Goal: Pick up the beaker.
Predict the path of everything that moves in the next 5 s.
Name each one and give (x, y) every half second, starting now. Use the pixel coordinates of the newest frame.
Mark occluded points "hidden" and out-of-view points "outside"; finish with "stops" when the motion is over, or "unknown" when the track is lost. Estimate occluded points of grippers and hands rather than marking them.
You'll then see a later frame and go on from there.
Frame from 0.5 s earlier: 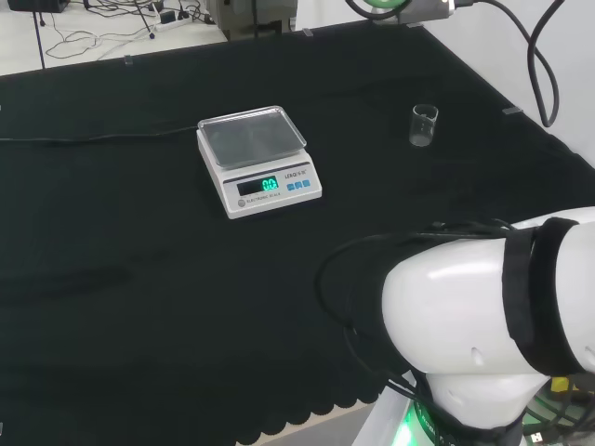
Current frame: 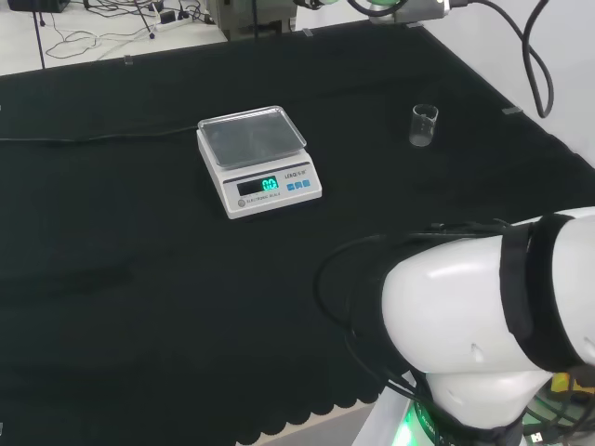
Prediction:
robot's hand: outside outside (342, 6) (353, 15) (370, 18) (388, 37) (405, 47) (411, 61) (413, 79) (411, 83) (412, 98)

